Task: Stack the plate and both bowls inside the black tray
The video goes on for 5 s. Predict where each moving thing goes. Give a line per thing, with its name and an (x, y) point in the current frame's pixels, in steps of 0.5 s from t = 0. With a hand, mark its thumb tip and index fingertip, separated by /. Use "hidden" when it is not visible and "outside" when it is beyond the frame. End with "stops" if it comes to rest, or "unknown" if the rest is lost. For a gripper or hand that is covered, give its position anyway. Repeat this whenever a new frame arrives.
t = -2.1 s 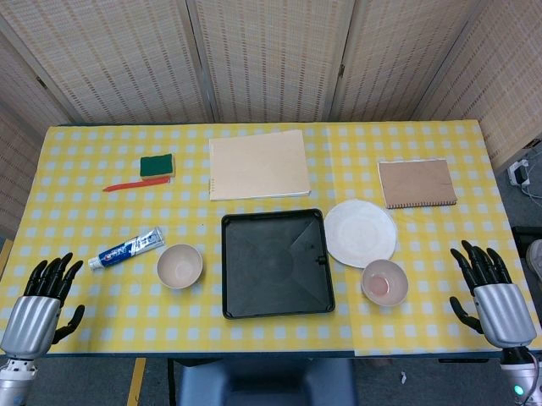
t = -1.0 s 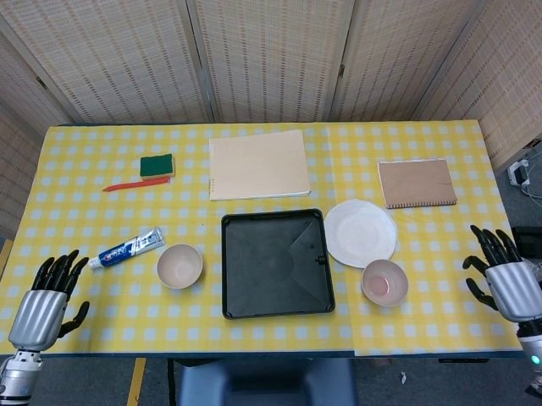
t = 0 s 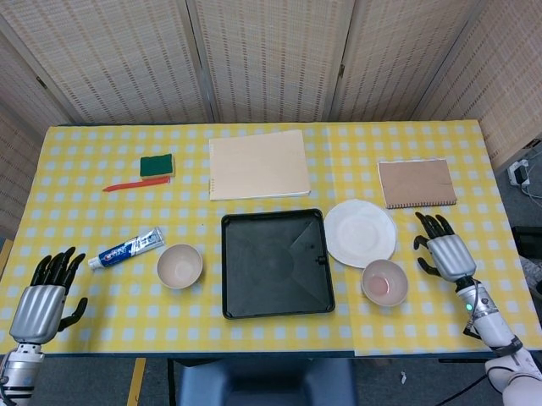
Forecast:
white plate: (360, 233) (360, 233) (360, 233) (360, 233) (360, 233) (361, 228) (353, 223) (316, 236) (279, 255) (268, 261) (268, 265)
left robot hand: (86, 298)/(85, 254) (84, 298)/(80, 252) (83, 298)/(78, 251) (84, 301)/(77, 252) (82, 302)/(77, 254) (81, 302)/(78, 255) (79, 301)/(77, 255) (75, 302)/(71, 255) (69, 303)/(63, 256) stops
right robot hand: (419, 259)/(415, 249) (406, 257)/(399, 244) (395, 257)/(389, 243) (390, 257)/(382, 243) (387, 258)/(382, 247) (387, 256)/(387, 250) (383, 253)/(385, 247) (352, 262)/(353, 258) (314, 271)/(316, 271) (296, 269)/(291, 266) (298, 272)/(279, 255)

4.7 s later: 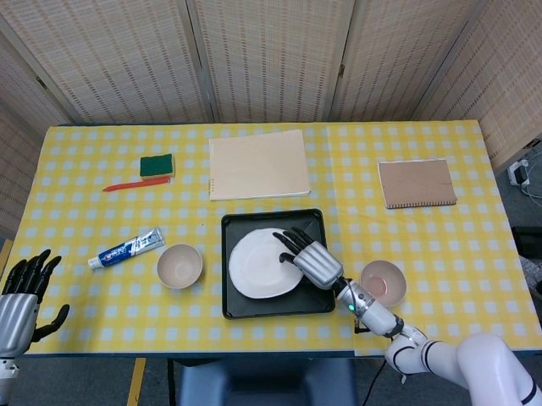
pinkish beige bowl: (383, 283) (383, 283) (383, 283) (383, 283) (383, 283) (380, 279) (374, 273) (342, 268) (296, 264) (277, 259) (278, 260)
left robot hand: (67, 305)/(60, 257) (67, 305)/(59, 256) (68, 305)/(61, 257) (76, 308)/(72, 260) (80, 309)/(77, 261) (79, 307)/(77, 259) (79, 306)/(77, 258) (79, 305)/(76, 257) stops
right robot hand: (291, 267)/(281, 261) (302, 275)/(277, 250) (335, 288)/(305, 248) (378, 307)/(361, 283) (390, 309)/(382, 295) (388, 303)/(385, 297) (384, 297)/(383, 293) (357, 289)/(356, 285) (314, 282)/(312, 278) (295, 277)/(292, 273) (299, 273)/(276, 253)

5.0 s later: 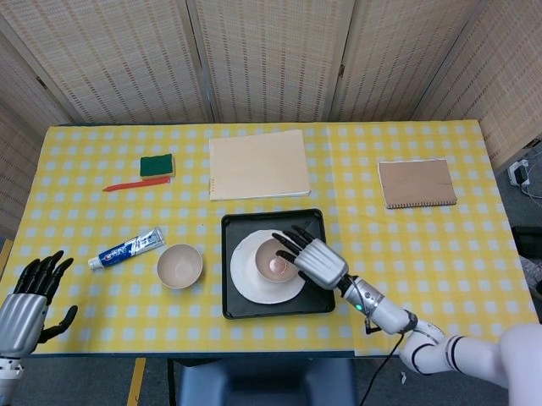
beige bowl: (180, 266) (180, 266) (180, 266) (180, 266) (180, 266) (180, 266) (180, 263) (190, 261) (197, 258) (218, 255) (258, 258)
left robot hand: (75, 306)/(73, 259) (84, 310)/(84, 263) (106, 309)/(109, 270) (125, 303)/(129, 279) (148, 300)/(151, 280) (167, 296)/(170, 279) (176, 287)/(179, 278) (179, 282)/(181, 278) (186, 277)/(188, 273) (205, 275)/(208, 271) (241, 278)/(245, 274)
right robot hand: (299, 273)/(276, 253) (383, 289)/(367, 249) (438, 305)/(433, 257) (447, 304)/(444, 256) (445, 302)/(441, 255) (444, 301)/(440, 254) (447, 299)/(444, 251) (448, 299)/(445, 250) (447, 301)/(443, 254) (447, 303)/(444, 255) (457, 306)/(457, 257)

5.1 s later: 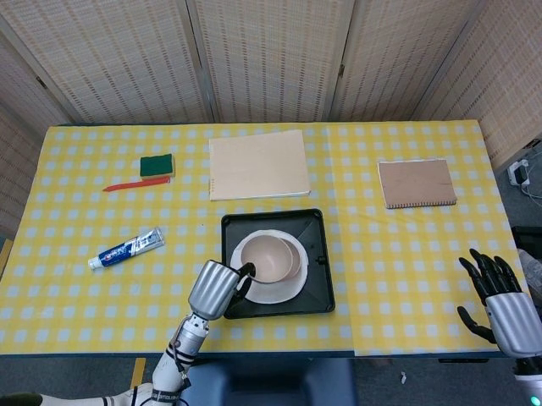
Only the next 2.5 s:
beige bowl: (267, 259) (279, 257) (286, 253) (281, 256) stops
left robot hand: (249, 278)/(253, 275) (264, 276)/(268, 272) (271, 272)/(275, 269) (270, 272)/(275, 266) (263, 276)/(271, 264) (255, 282)/(265, 263)
right robot hand: (459, 307)/(460, 258) (483, 312)/(491, 262) (494, 313)/(505, 263) (494, 313)/(504, 263) (490, 314)/(500, 264) (487, 316)/(495, 266)

